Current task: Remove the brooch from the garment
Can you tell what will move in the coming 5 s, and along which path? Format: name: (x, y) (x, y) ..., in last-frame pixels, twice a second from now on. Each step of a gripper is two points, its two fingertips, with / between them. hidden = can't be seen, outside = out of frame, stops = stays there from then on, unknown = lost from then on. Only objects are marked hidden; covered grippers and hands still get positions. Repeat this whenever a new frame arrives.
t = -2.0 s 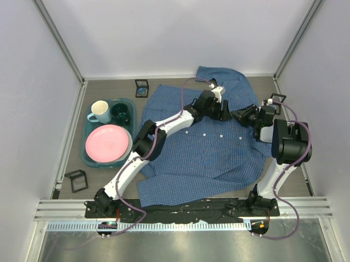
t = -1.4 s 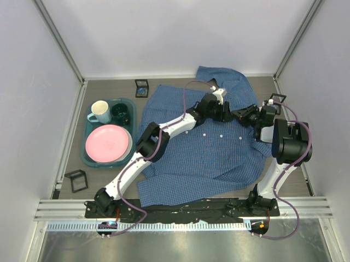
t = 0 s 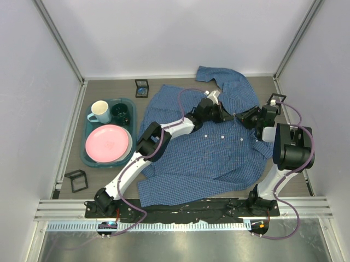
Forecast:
robot's left gripper: (232, 118)/(233, 118) (229, 120)/(233, 119) (227, 118)/(233, 117) (229, 111)/(236, 110) (229, 113)/(233, 112) (228, 115)/(231, 114) (228, 116)/(230, 115) (227, 116)/(230, 116) (227, 116)/(228, 116) (227, 114)/(227, 114) (229, 109)/(229, 109)
robot's right gripper: (236, 115)/(238, 118) (235, 116)/(236, 117) (235, 116)/(235, 117) (233, 116)/(234, 116) (233, 115)/(234, 116) (233, 116)/(233, 117) (234, 113)/(234, 113) (234, 113)/(234, 114) (234, 114)/(234, 114) (234, 118)/(235, 118) (242, 124)/(243, 125)

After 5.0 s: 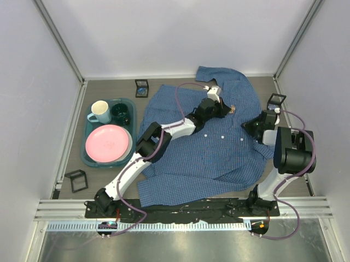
gold brooch: (232, 109) (217, 102) (198, 112) (183, 136) (182, 139) (181, 140) (181, 141) stops
robot's left gripper: (229, 108)/(229, 108) (222, 100)/(222, 100) (192, 116)/(193, 116) (177, 134)/(177, 134) (177, 136)/(177, 136) (177, 137)/(177, 137) (178, 138)/(178, 138) (177, 139)/(177, 139) (175, 138)/(175, 138) stops
robot's right gripper: (243, 125)/(243, 125) (245, 125)/(246, 126) (209, 129)/(217, 131) (190, 136)/(194, 134) (181, 139)/(183, 137) (181, 138)/(182, 137) (181, 139)/(182, 138) (180, 140)/(180, 139) (177, 138)/(177, 138) (177, 139)/(178, 138) (179, 140)/(182, 138)

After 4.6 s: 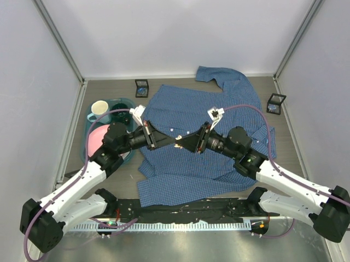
robot's right gripper: (177, 141)/(179, 139) (180, 140)/(183, 138) (182, 139)/(183, 138) (182, 139)/(182, 139) (186, 140)/(186, 140) (185, 143)/(185, 143) (185, 143)/(185, 143) (185, 143)/(185, 142) (182, 145)/(183, 144) (181, 144)/(181, 143) (179, 144)/(180, 144)

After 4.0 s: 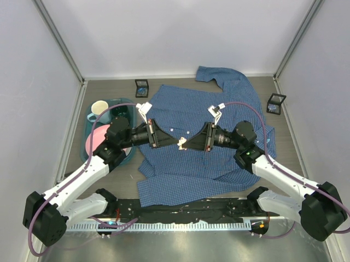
robot's left gripper: (178, 140)/(178, 140) (178, 140)/(178, 140) (178, 140)/(178, 140) (178, 140)/(178, 140) (170, 141)/(170, 141) (118, 152)/(118, 151) (96, 142)/(96, 142) (84, 152)/(84, 151) (69, 162)/(69, 162) (66, 176)/(66, 176) (71, 185)/(71, 185)
robot's right gripper: (182, 145)/(183, 144) (181, 144)/(181, 143) (179, 144)/(179, 144) (176, 146)/(177, 144) (185, 140)/(189, 138) (190, 140)/(196, 139) (188, 141)/(193, 140) (186, 143)/(191, 142) (184, 146)/(189, 144) stops

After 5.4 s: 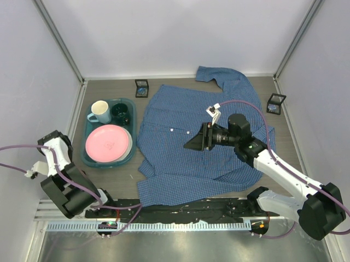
robot's left gripper: (73, 189)/(73, 188) (73, 190)/(73, 190) (70, 185)/(70, 185) (73, 187)/(73, 187) (72, 185)/(72, 185) (73, 188)/(73, 187) (73, 189)/(73, 187) (71, 189)/(71, 182) (73, 195)/(72, 181) (78, 205)/(70, 189) (75, 205)/(64, 193)
robot's right gripper: (184, 146)/(189, 144) (184, 146)/(189, 144) (185, 146)/(190, 144) (185, 147)/(190, 145) (185, 147)/(190, 145) (185, 147)/(190, 145) (185, 147)/(190, 145) (184, 148)/(189, 146) (184, 149)/(189, 147) (184, 150)/(189, 148) (183, 154)/(188, 152)

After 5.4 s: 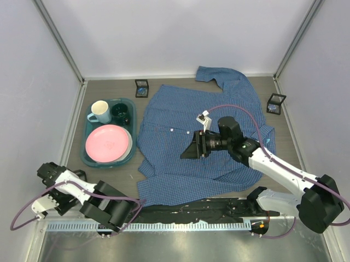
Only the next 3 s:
robot's left gripper: (75, 205)/(65, 196) (78, 206)/(70, 200) (77, 205)/(71, 201) (76, 204)/(71, 201) (71, 203)/(70, 202) (71, 203)/(69, 202) (80, 203)/(72, 197)

